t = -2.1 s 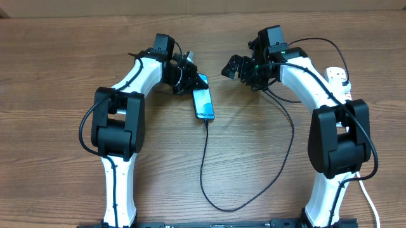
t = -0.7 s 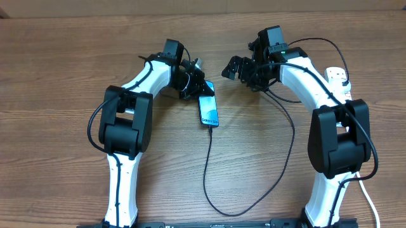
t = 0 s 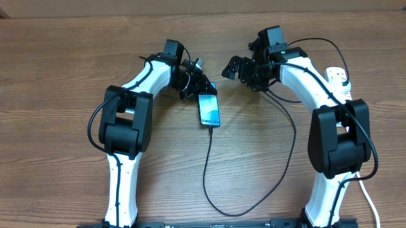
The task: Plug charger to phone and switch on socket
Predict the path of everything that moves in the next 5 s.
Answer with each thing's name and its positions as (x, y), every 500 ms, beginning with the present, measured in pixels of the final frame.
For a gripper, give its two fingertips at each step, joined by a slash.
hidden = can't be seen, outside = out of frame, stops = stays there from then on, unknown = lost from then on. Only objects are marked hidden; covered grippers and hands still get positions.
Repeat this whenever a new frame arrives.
robot's left gripper: (212, 96)/(217, 93) (209, 97)/(220, 90) (200, 98)/(220, 85) (195, 98)/(216, 82) (190, 98)/(212, 83) (167, 100)/(192, 94) (153, 75)/(184, 71) (152, 72)/(186, 68) stops
robot's right gripper: (225, 74)/(247, 83) (225, 74)/(247, 83) (225, 74)/(247, 83) (225, 74)/(247, 83) (225, 74)/(247, 83) (225, 74)/(247, 83) (225, 74)/(247, 83) (225, 75)/(247, 84) (235, 63)/(259, 71) (320, 49)/(343, 64) (358, 59)/(380, 75)

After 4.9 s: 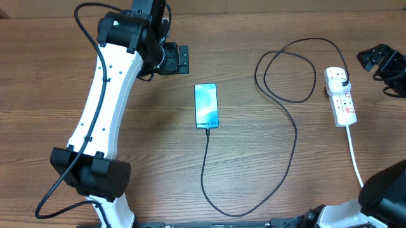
robot's right gripper: (360, 57)/(383, 73) (348, 70)/(369, 85) (339, 80)/(358, 96) (335, 79)/(354, 93) (333, 80)/(352, 94) (328, 80)/(347, 92) stops

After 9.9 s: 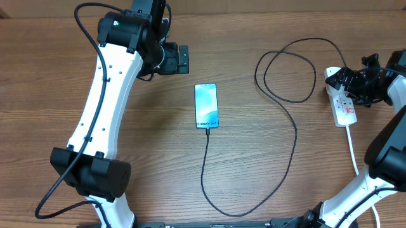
robot's right gripper: (327, 81)/(348, 93) (327, 81)/(348, 93) (327, 80)/(347, 93) (327, 80)/(347, 92) (327, 80)/(347, 92) (327, 80)/(347, 92) (326, 81)/(346, 93) (324, 81)/(345, 93) (326, 83)/(345, 97) (345, 73)/(370, 87) (353, 67)/(378, 84)

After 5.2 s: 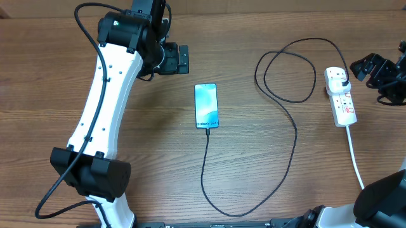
robot's left gripper: (152, 71)/(185, 68) (152, 71)/(185, 68) (151, 71)/(185, 67) (154, 56)/(188, 55) (143, 56)/(180, 57) (130, 87)/(167, 92) (111, 113)/(148, 116) (105, 126)/(141, 128) (106, 133)/(141, 134) stops

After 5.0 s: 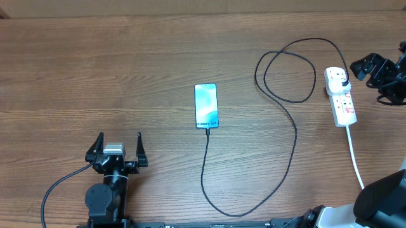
robot's right gripper: (353, 67)/(378, 84) (353, 67)/(378, 84) (353, 67)/(378, 84) (353, 67)/(378, 84) (352, 69)/(376, 86) (332, 63)/(360, 73) (302, 88)/(332, 88) (285, 118)/(316, 111) (281, 128)/(312, 120) (286, 130)/(319, 126) (288, 129)/(322, 125)

